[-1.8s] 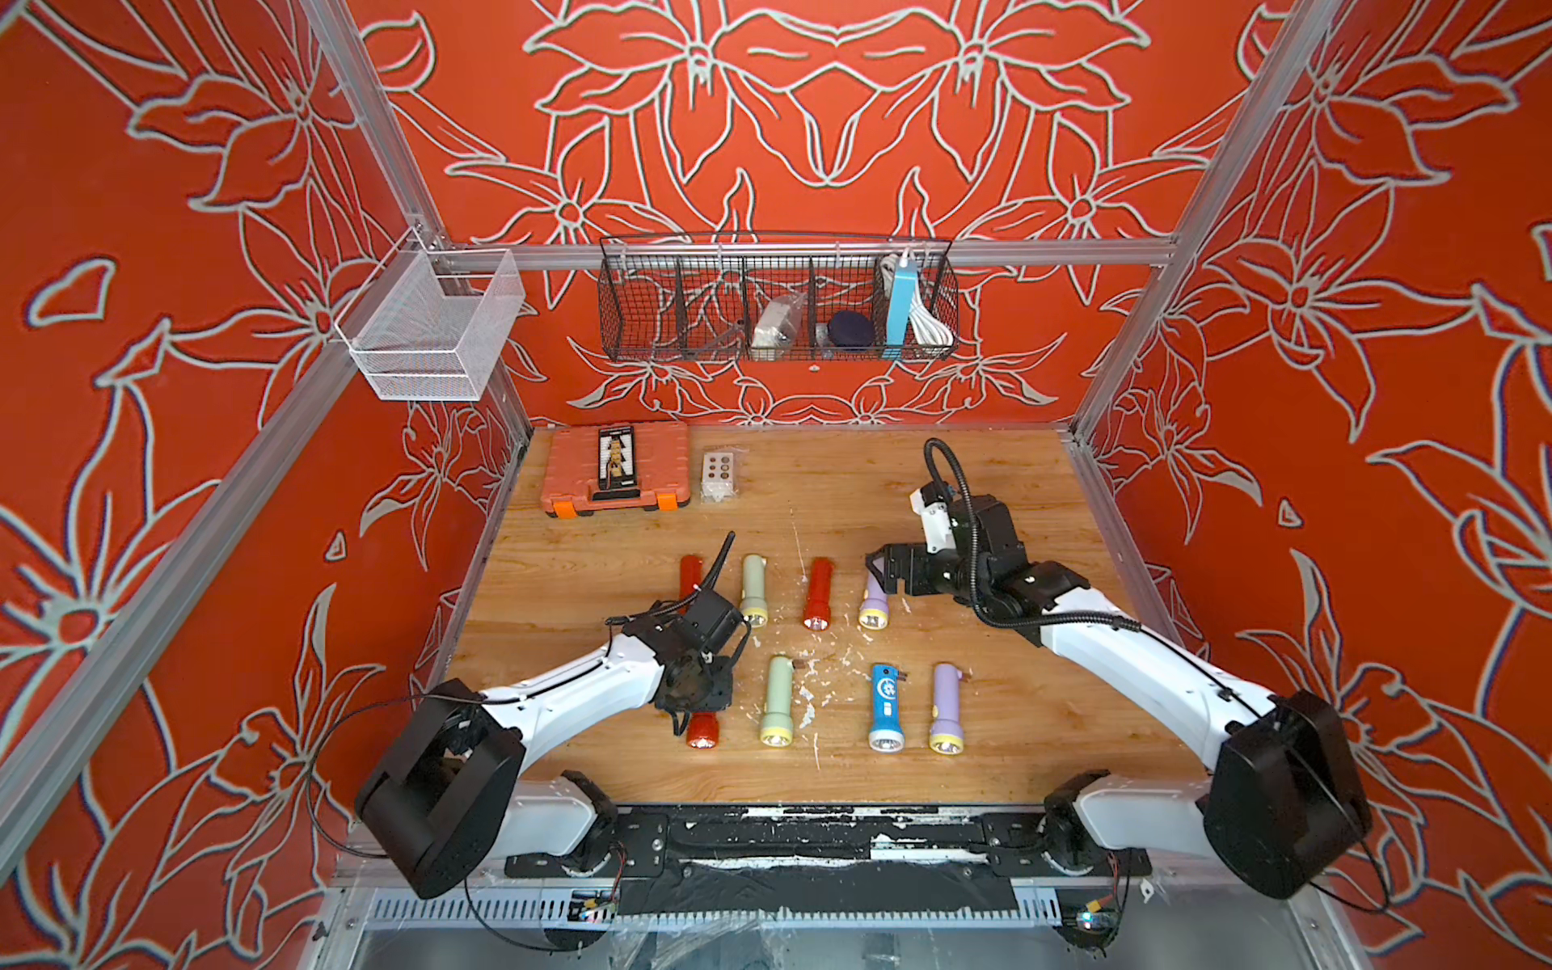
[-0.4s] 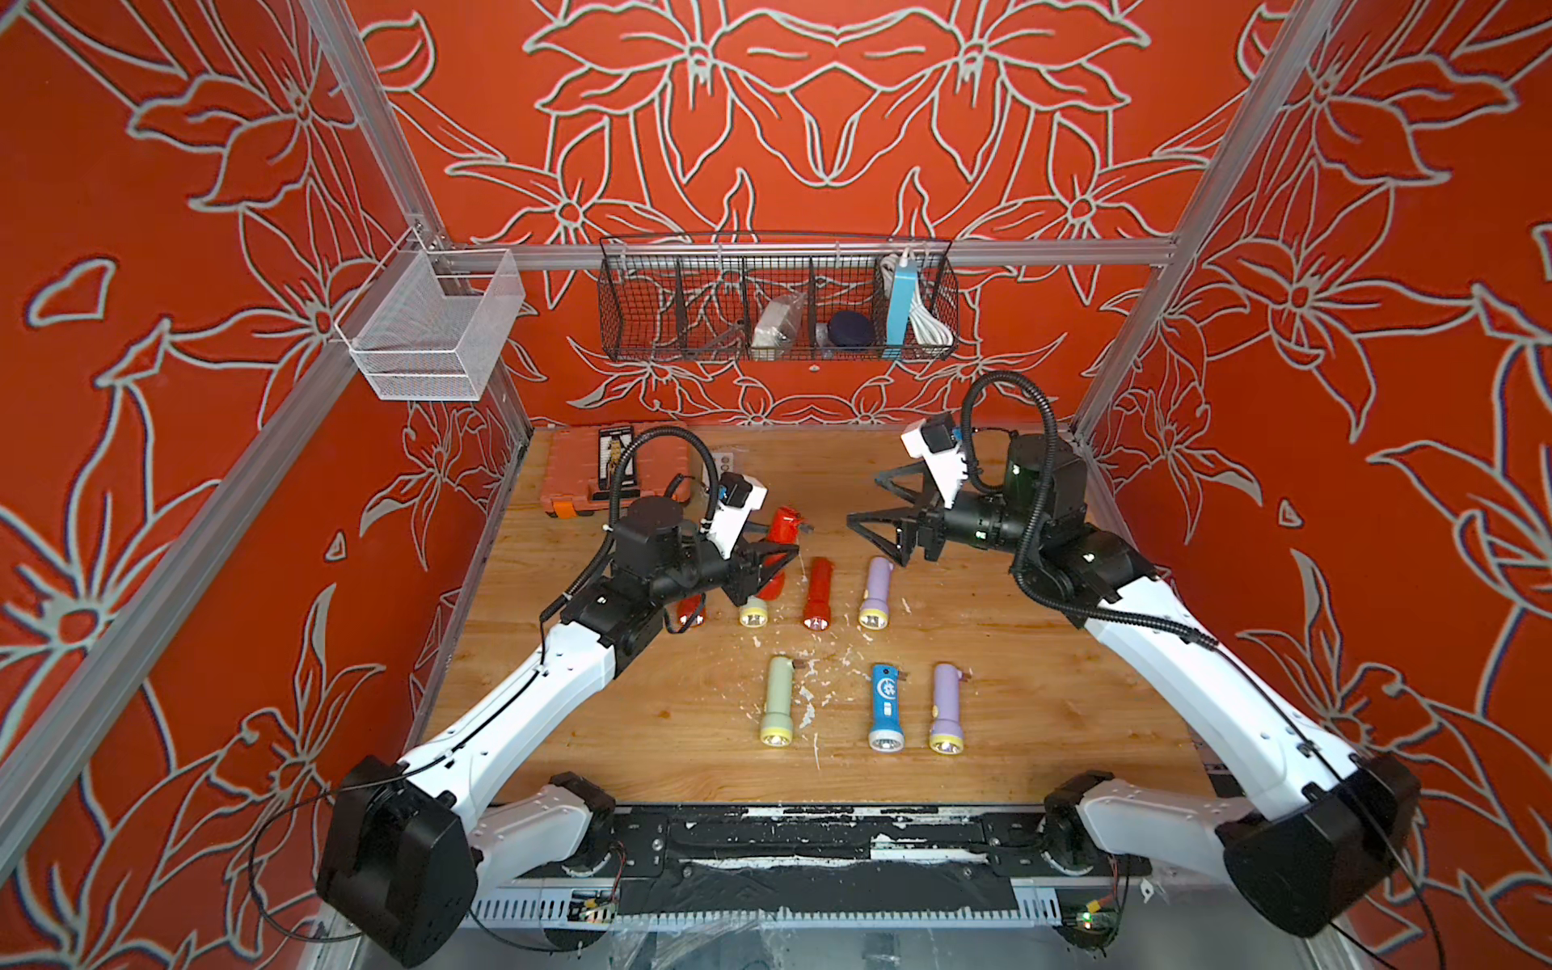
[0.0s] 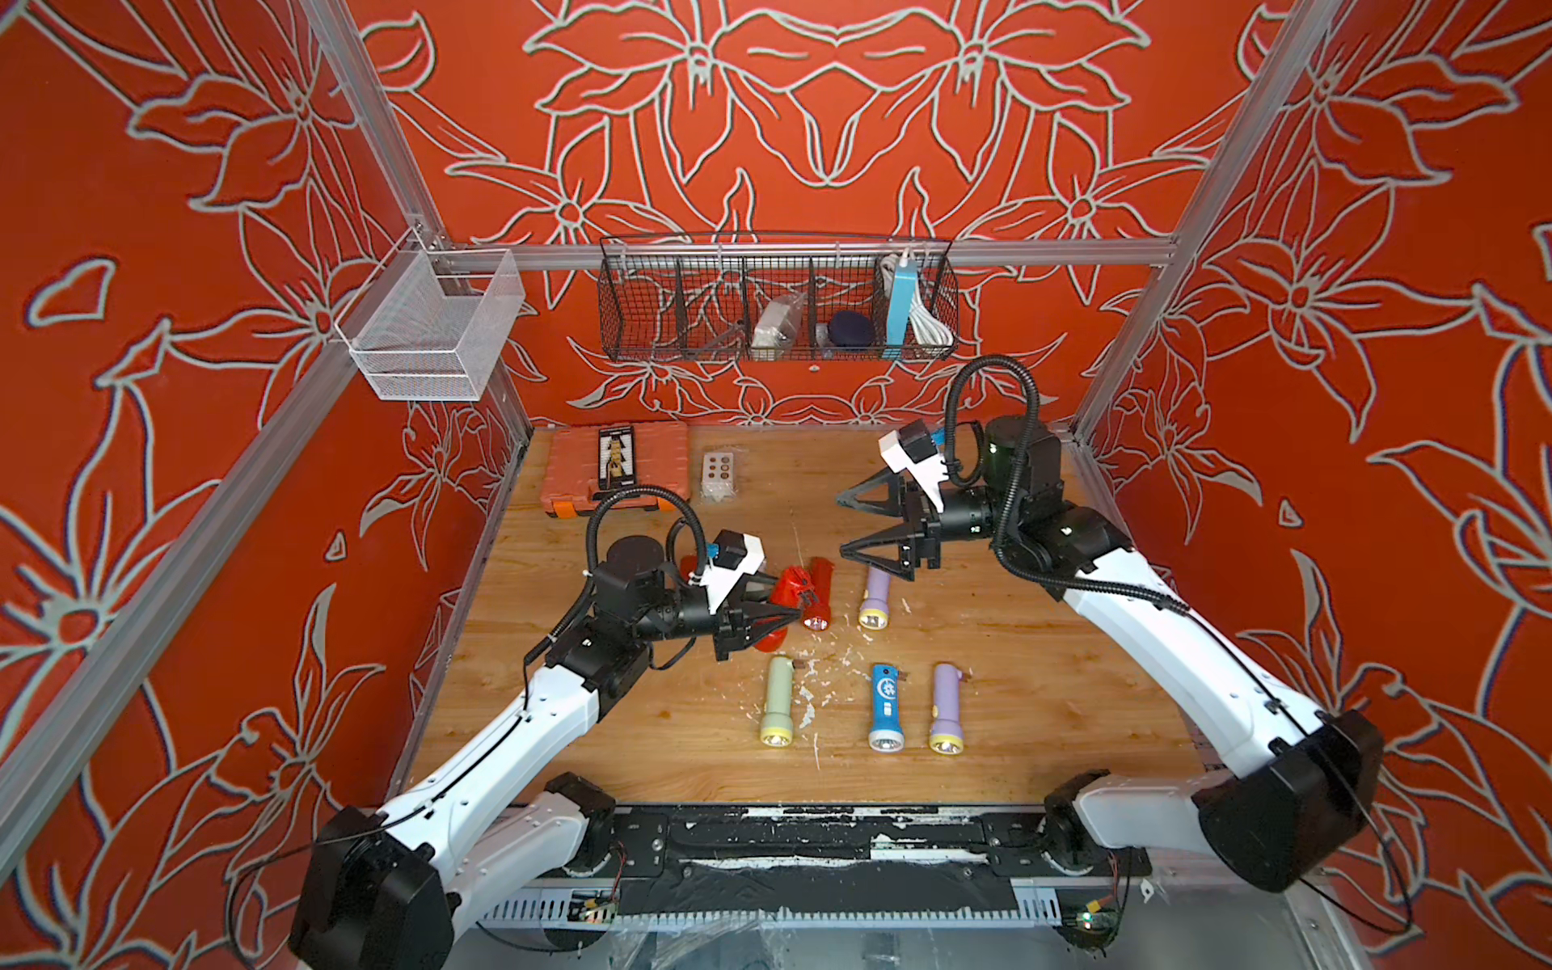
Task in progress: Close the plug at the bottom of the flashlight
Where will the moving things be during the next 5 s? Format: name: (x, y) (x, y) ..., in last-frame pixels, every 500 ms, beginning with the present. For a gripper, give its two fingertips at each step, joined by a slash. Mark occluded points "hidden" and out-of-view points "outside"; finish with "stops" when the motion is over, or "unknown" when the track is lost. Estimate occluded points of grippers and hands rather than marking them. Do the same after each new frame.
red flashlight: (783, 609) (786, 611) (783, 611) (782, 610) (779, 613) (776, 623) (776, 635) (775, 611) (762, 608) (725, 612) (693, 653)
robot's left gripper: (792, 591)/(798, 612) (795, 593)/(799, 616) (798, 593)/(802, 615) (798, 591)/(802, 613) (793, 592)/(798, 614) (792, 607)/(796, 628) (789, 614)/(793, 633) (787, 595)/(791, 617) (779, 595)/(786, 617) (728, 594)/(744, 600) (679, 645)/(699, 642)
robot's right gripper: (842, 551)/(839, 502) (826, 576)/(812, 537) (808, 586)/(795, 553) (804, 583)/(794, 558) (796, 584)/(787, 566) (786, 588)/(781, 579) (776, 588)/(776, 587) (773, 550)/(773, 548) (814, 527)/(819, 511) (852, 569)/(882, 544) (857, 556)/(894, 532)

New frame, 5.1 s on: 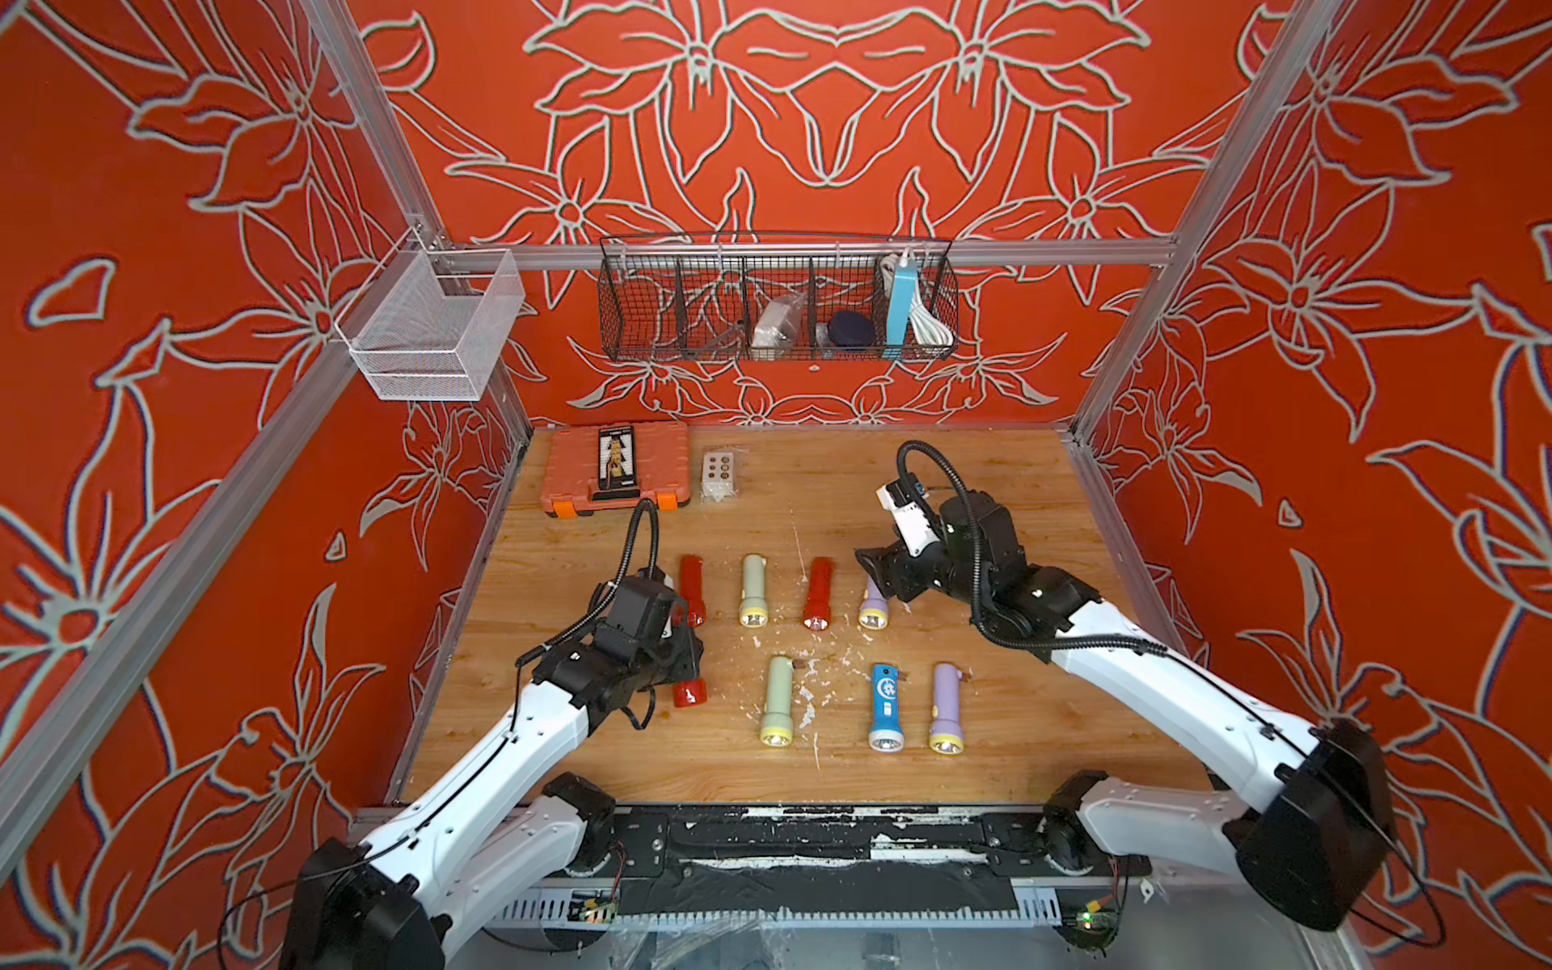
red flashlight: (689, 660) (689, 691) (689, 703) (681, 701) (682, 699) stops
pale green flashlight: (778, 701) (778, 701) (778, 701) (778, 701) (778, 701) (778, 701) (778, 701) (778, 701) (777, 698) (780, 657) (788, 584)
robot's left gripper: (679, 651)/(699, 648) (680, 686)/(701, 682) (683, 697)/(703, 693) (678, 682)/(710, 676) (681, 664)/(714, 656) (704, 672)/(742, 665) (748, 681)/(788, 680) (761, 689)/(797, 690) (773, 697)/(794, 699) (777, 650)/(797, 654) (786, 571)/(803, 582)
robot's right gripper: (856, 554)/(894, 531) (858, 553)/(896, 529) (862, 554)/(900, 531) (863, 554)/(900, 532) (863, 554)/(900, 532) (863, 554)/(900, 532) (864, 552)/(902, 530) (865, 552)/(903, 530) (865, 552)/(902, 530) (879, 543)/(919, 522) (886, 515)/(925, 496)

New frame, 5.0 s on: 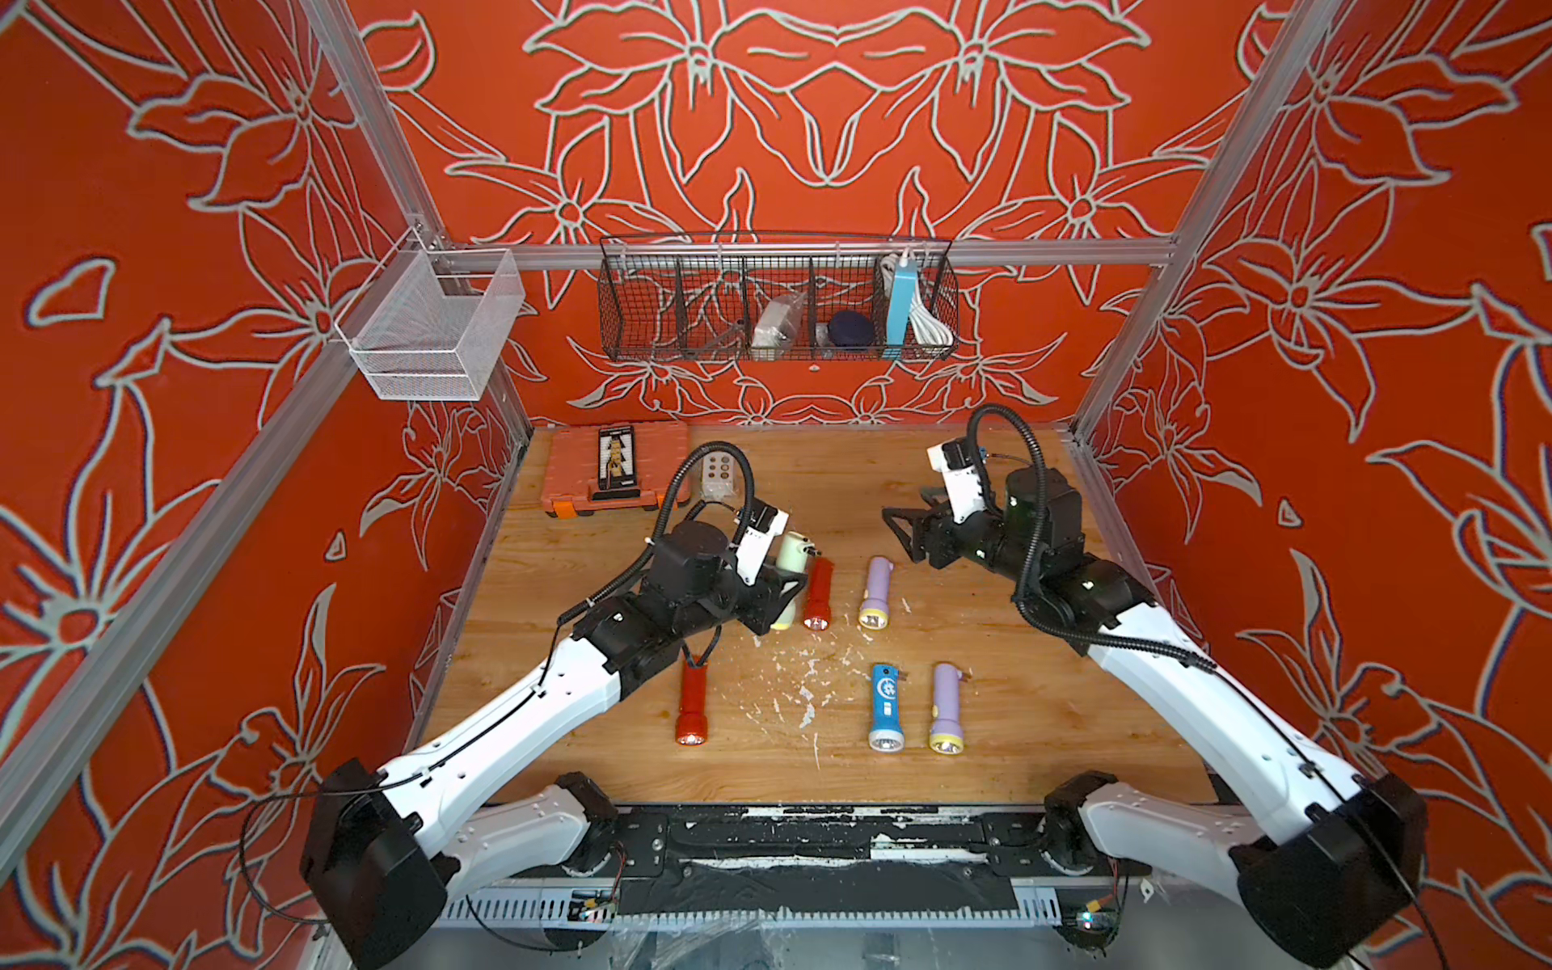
pale green flashlight: (788, 580) (791, 582) (793, 611) (793, 614) (793, 616) (791, 618) (786, 623) (781, 628) (775, 630) (768, 629) (756, 638)
robot's left gripper: (787, 568)/(804, 579) (796, 570)/(807, 586) (802, 597)/(809, 619) (803, 599)/(809, 622) (803, 602)/(809, 625) (801, 605)/(807, 627) (793, 621)/(800, 643) (785, 624)/(792, 646) (789, 617)/(794, 643) (783, 614)/(790, 638) (763, 619)/(777, 631)
robot's right gripper: (884, 512)/(921, 494) (855, 527)/(859, 493) (829, 571)/(820, 538) (814, 589)/(804, 557) (809, 592)/(798, 561) (803, 596)/(796, 580) (784, 603)/(781, 596) (780, 607)/(779, 605) (777, 539)/(777, 537) (819, 536)/(825, 528) (878, 568)/(913, 549)

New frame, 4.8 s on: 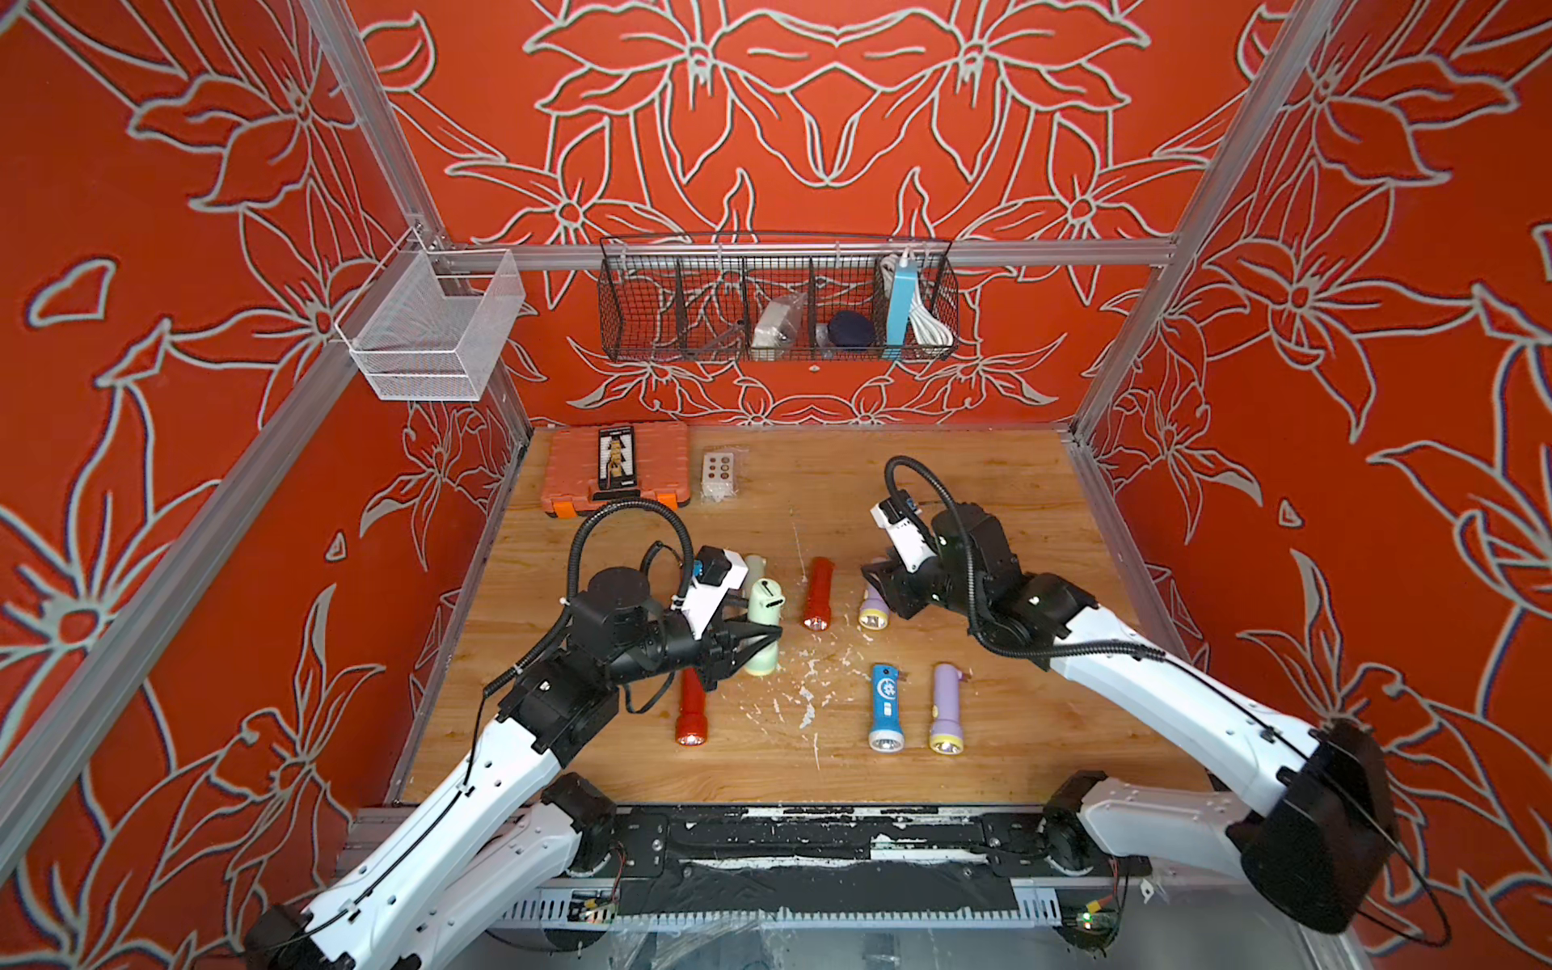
pale green flashlight: (764, 628) (744, 652) (742, 679) (752, 692) (758, 698) stops
blue flashlight: (885, 706) (885, 706) (885, 706) (885, 706) (885, 706) (885, 706) (885, 706) (885, 706) (883, 706) (879, 706) (858, 668)
robot's left gripper: (768, 612)/(779, 630) (745, 637)/(762, 640) (731, 679)/(751, 677) (746, 686)/(767, 685) (746, 698)/(767, 697) (740, 695)/(778, 695) (779, 661)/(818, 664) (847, 686)/(887, 696) (859, 701)/(898, 718) (867, 706)/(890, 716) (849, 697)/(867, 707)
robot's right gripper: (862, 570)/(887, 553) (891, 568)/(932, 549) (900, 562)/(958, 543) (900, 566)/(957, 549) (901, 566)/(958, 549) (902, 566)/(960, 549) (942, 574)/(1004, 570) (974, 566)/(1039, 575) (987, 561)/(1052, 572) stops

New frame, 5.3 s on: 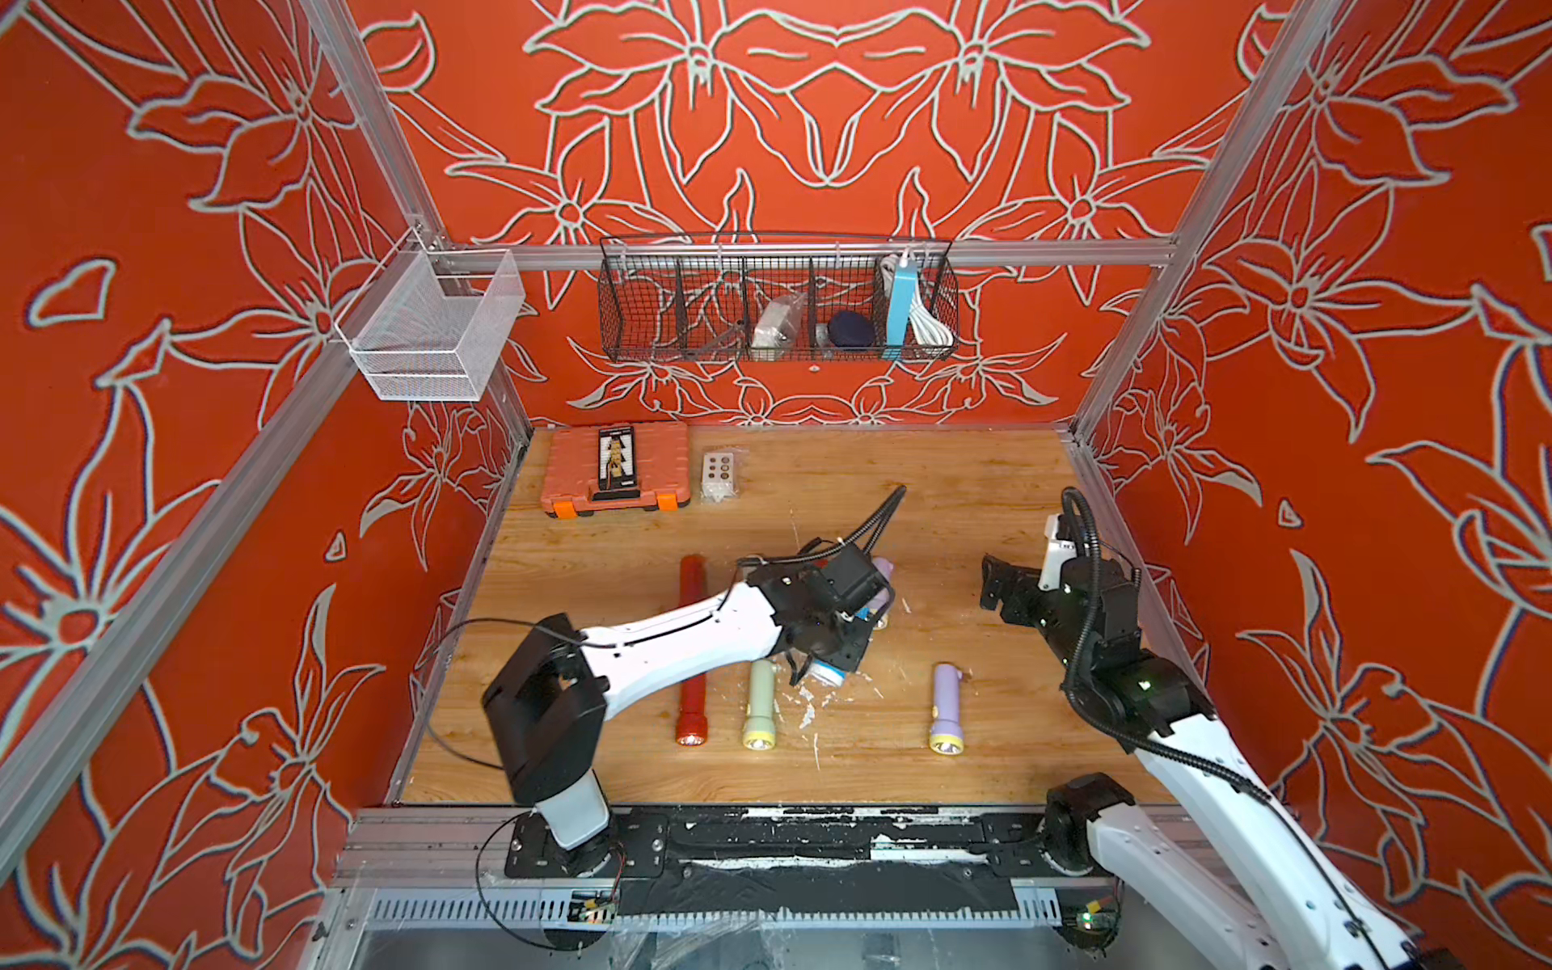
blue flashlight: (844, 640) (808, 584) (792, 594) (796, 621) (801, 633) (803, 638) (798, 644) (790, 647) (787, 644) (788, 638) (790, 632)
robot's left gripper: (836, 639)/(855, 648) (807, 570)/(825, 580) (792, 584)/(804, 599) (804, 619)/(810, 641) (807, 625)/(812, 648) (810, 630)/(814, 652) (809, 633)/(813, 655) (796, 639)/(800, 662) (790, 634)/(796, 656) (793, 620)/(797, 646) (797, 619)/(800, 645)
robot's right gripper: (987, 558)/(1052, 569) (923, 526)/(973, 523) (873, 517)/(893, 498) (838, 582)/(834, 541) (820, 597)/(812, 566) (821, 616)/(808, 585) (813, 620)/(804, 601) (798, 616)/(796, 611) (792, 608)/(791, 606) (790, 576)/(790, 569) (818, 554)/(823, 522)

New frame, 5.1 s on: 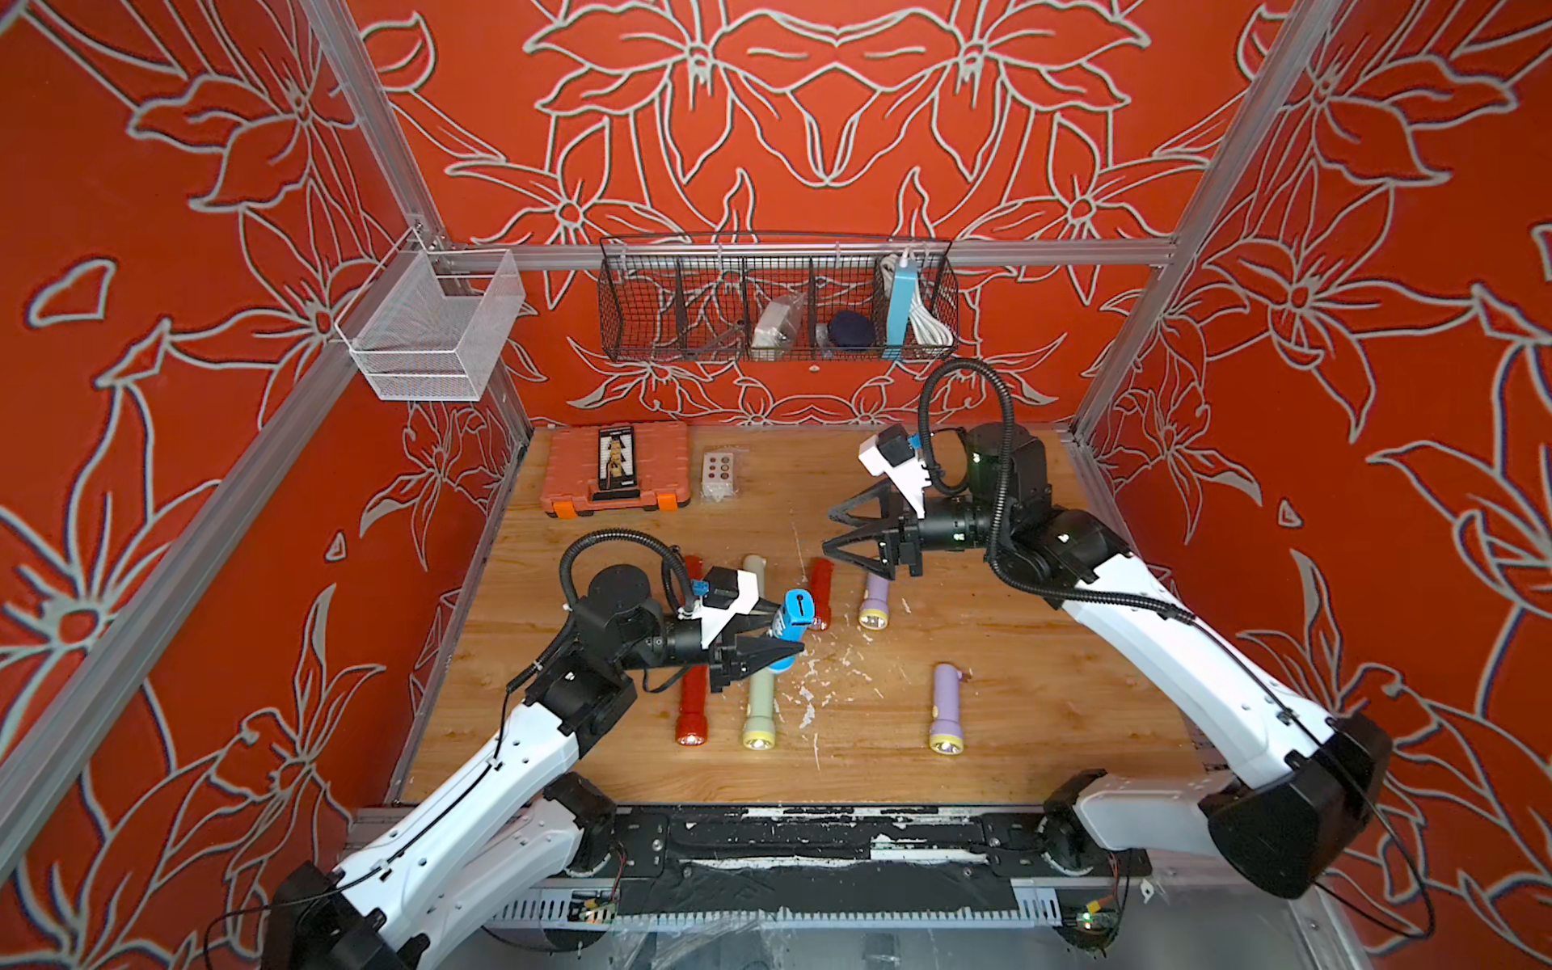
blue flashlight: (791, 630) (791, 630) (791, 630) (791, 632) (791, 635) (804, 633) (817, 630) (827, 643) (818, 677) (825, 695) (832, 701)
robot's left gripper: (798, 619)/(801, 644) (800, 620)/(803, 644) (800, 620)/(804, 644) (799, 621)/(803, 645) (798, 624)/(802, 647) (804, 628)/(806, 654) (824, 622)/(830, 645) (825, 633)/(842, 643) (809, 674)/(829, 676) (815, 691)/(836, 692) (821, 702)/(841, 703)
robot's right gripper: (824, 549)/(829, 517) (817, 588)/(809, 547) (805, 604)/(796, 567) (799, 601)/(794, 584) (795, 595)/(794, 593) (788, 519)/(789, 514) (870, 556)/(896, 545) (955, 559)/(1005, 557) (960, 561)/(1026, 561) stops

